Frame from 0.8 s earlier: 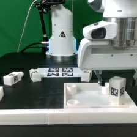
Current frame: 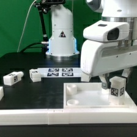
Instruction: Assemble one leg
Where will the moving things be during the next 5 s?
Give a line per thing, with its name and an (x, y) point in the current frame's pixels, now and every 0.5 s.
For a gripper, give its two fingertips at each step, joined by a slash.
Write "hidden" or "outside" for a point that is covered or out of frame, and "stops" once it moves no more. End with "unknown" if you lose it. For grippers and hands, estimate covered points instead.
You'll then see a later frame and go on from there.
white table leg with tags: (117, 91) (116, 91) (116, 91) (117, 91) (117, 91) (117, 91) (117, 91) (117, 91) (116, 91) (116, 92) (112, 91)
white square tabletop: (94, 97) (92, 97) (93, 97) (94, 97) (94, 97) (94, 97) (94, 97) (94, 97) (93, 97) (93, 97) (90, 97)
gripper: (108, 88)/(122, 83) (111, 87)/(120, 85) (110, 86)/(122, 86) (112, 85)/(123, 87) (110, 84)/(126, 88) (107, 85)/(133, 87) (105, 88)/(129, 85) (106, 89)/(126, 85) (111, 88)/(120, 86) (110, 87)/(122, 87) (103, 86)/(114, 88)

